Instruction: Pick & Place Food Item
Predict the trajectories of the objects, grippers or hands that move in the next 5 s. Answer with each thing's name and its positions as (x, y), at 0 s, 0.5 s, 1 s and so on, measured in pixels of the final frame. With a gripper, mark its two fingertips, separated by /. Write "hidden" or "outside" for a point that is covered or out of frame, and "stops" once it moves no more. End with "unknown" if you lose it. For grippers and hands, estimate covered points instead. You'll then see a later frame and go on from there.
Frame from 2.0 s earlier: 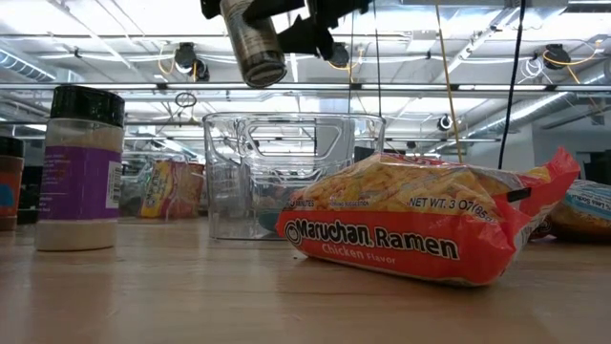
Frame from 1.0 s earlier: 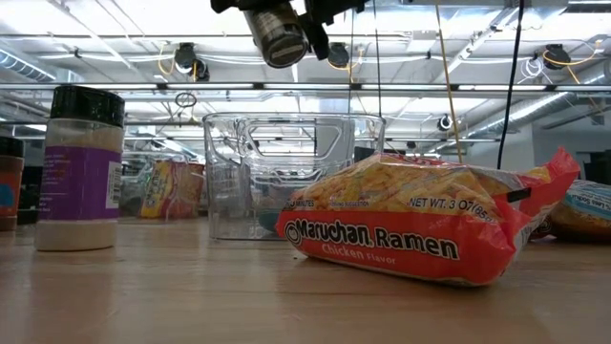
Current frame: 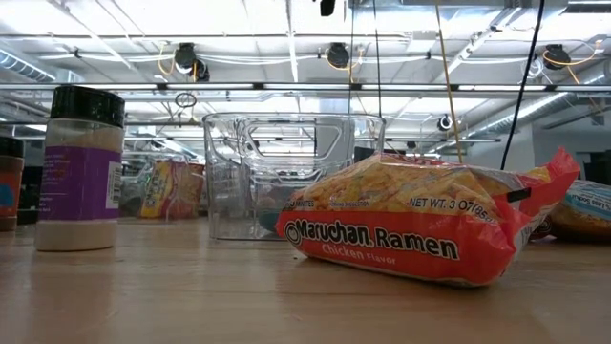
spice jar with beige label: hidden hidden hidden hidden hidden hidden hidden hidden (284, 10) (299, 55) (302, 102)
robot's left gripper: outside outside outside outside outside outside (246, 1)/outside (239, 1)/outside outside outside outside
robot's right gripper: outside outside outside outside outside outside outside outside outside/(294, 11) (288, 49)/(297, 68) (290, 95)/(299, 106)

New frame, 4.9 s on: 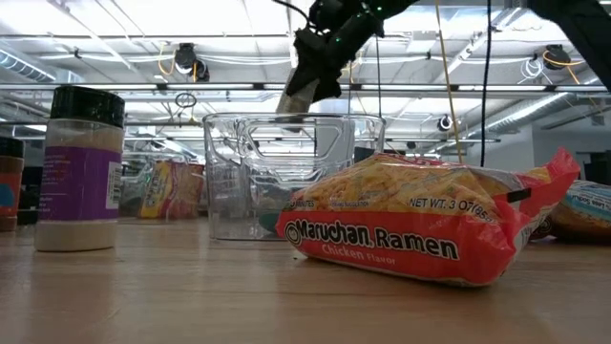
spice jar with beige label: (299, 97) (315, 125) (320, 144) (318, 158) (317, 171) (319, 181) (321, 187) (321, 189) (321, 192) stops
robot's left gripper: outside outside outside outside outside outside (221, 9)/outside stops
robot's right gripper: (290, 92)/(299, 104) (313, 126)/(321, 131) (312, 133)/(317, 137) (313, 160)/(320, 162) (310, 173)/(320, 174) (312, 179)/(325, 181) (313, 180)/(325, 181) (312, 179)/(325, 181) (312, 179)/(325, 181) (311, 179)/(327, 181) (308, 159)/(323, 163)

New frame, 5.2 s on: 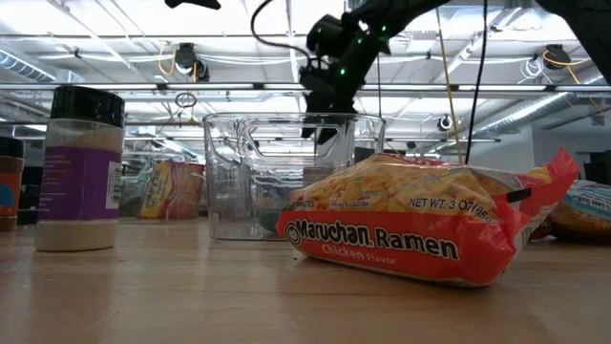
robot's left gripper: (222, 9)/outside outside (188, 9)/outside (238, 1)/outside (272, 10)/outside (264, 28)/outside (263, 32)/outside (262, 40)/outside (262, 46)/(263, 2) stops
robot's right gripper: (307, 135)/(322, 141) (297, 70)/(312, 85) (308, 29)/(321, 55) (360, 72)/(376, 96) (379, 133)/(393, 138) (409, 177)/(413, 174) (461, 184)/(448, 181) (449, 191)/(437, 188) (421, 206)/(411, 195) (417, 214)/(400, 205) (423, 226)/(409, 220)

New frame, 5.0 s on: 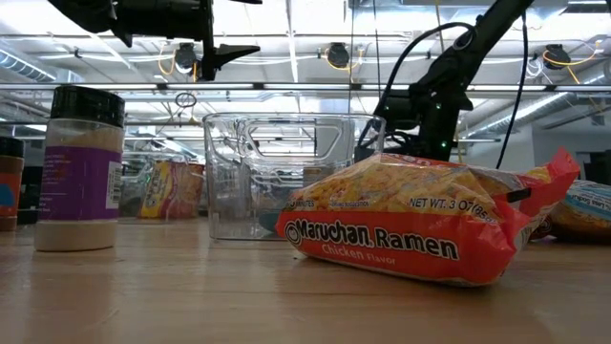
iridescent metal spoon: hidden hidden hidden (395, 78) (362, 37) (335, 23) (326, 16) (330, 12) (335, 6) (334, 2) (332, 2)
robot's left gripper: (262, 46)/(263, 1) (262, 50)/(263, 5) (263, 47)/(262, 1) (266, 29)/outside (297, 14)/outside (316, 20)/outside (316, 19)/outside (309, 11)/outside (303, 12)/outside (330, 25)/outside (339, 23)/outside
robot's right gripper: (423, 226)/(409, 220) (422, 226)/(417, 223) (424, 199)/(423, 198) (394, 95)/(394, 95) (352, 24)/(352, 24) (324, 16)/(324, 16) (313, 10)/(313, 10) outside outside outside outside

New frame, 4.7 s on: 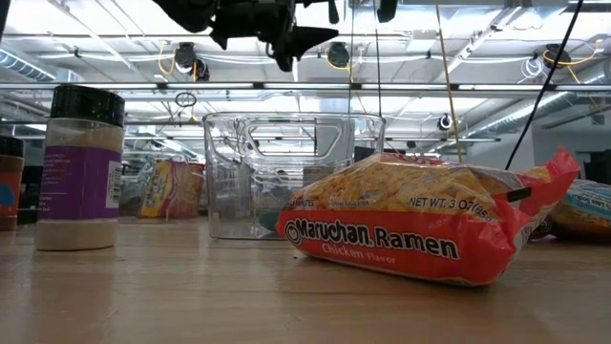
iridescent metal spoon: (332, 2) (332, 2) (331, 2) (331, 2) (330, 2) (330, 12) (326, 41) (314, 83) (310, 96) (291, 84) (279, 114)
robot's left gripper: (337, 30)/outside (339, 17)/outside (339, 10)/(339, 4) (339, 6)/(339, 6) (339, 9)/(339, 8) (342, 24)/(342, 23) (335, 54)/(335, 53) (328, 102)/(328, 101) (327, 110)/(327, 110) (293, 103)/(294, 103) (292, 128)/(293, 128)
robot's right gripper: outside outside outside outside (326, 2)/outside (354, 11)/(357, 1) (384, 32)/(387, 23) (384, 48)/(387, 42) (384, 48)/(387, 42) (384, 47)/(387, 43) (395, 43)/(402, 41)

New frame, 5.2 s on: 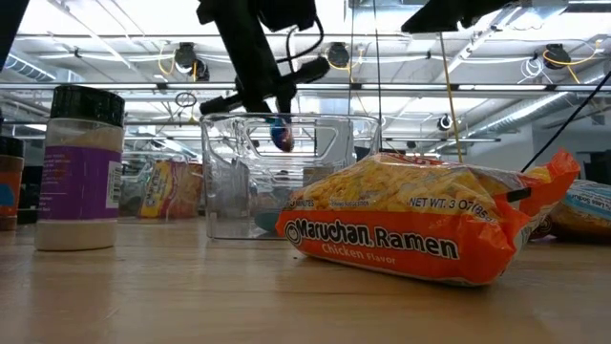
iridescent metal spoon: (282, 132) (302, 137) (309, 167) (299, 176) (297, 176) (297, 189) (297, 205) stops
robot's left gripper: (291, 146)/(292, 146) (298, 150)/(299, 150) (295, 177)/(296, 177) (286, 189)/(287, 188) (286, 189)/(287, 189) (291, 189)/(297, 188) (305, 159)/(312, 157) (294, 35)/(299, 30) outside (172, 32)/(175, 25) (76, 50)/(75, 31)
robot's right gripper: (401, 30)/(409, 32) (408, 16)/(411, 21) (417, 31)/(418, 34) (419, 36)/(418, 37) (427, 67)/(422, 67) (426, 63)/(423, 62) (427, 64)/(422, 62) (429, 48)/(426, 49) (422, 14)/(422, 25) (402, 24)/(408, 38) (401, 15)/(407, 31)

